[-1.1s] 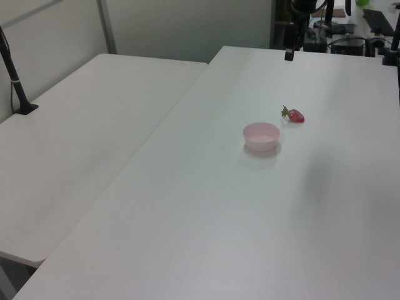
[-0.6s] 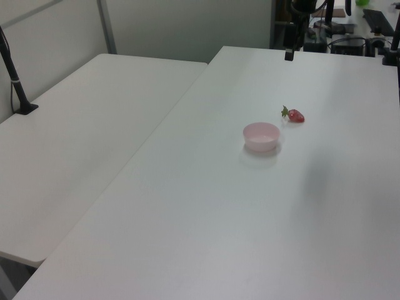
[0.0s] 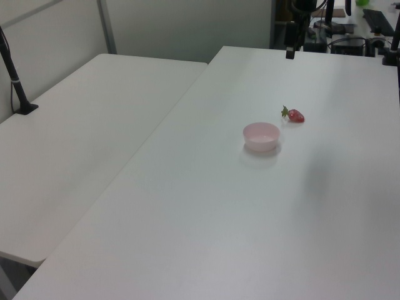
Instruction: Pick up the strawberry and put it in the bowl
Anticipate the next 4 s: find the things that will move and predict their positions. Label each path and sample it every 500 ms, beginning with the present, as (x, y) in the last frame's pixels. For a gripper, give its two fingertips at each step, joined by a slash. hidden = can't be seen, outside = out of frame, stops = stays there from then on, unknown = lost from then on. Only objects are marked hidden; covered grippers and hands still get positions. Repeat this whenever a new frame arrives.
red strawberry: (294, 116) (294, 116) (294, 116) (294, 116) (290, 111) (274, 104) (263, 123) (262, 129) (262, 135)
gripper: (299, 46)/(290, 58) (311, 54)/(307, 68) (303, 98)/(293, 112) (301, 113)/(292, 126) (296, 111)/(291, 117) (278, 107)/(273, 112) (268, 126)/(263, 131) (268, 116)/(254, 128) (309, 44)/(292, 54)

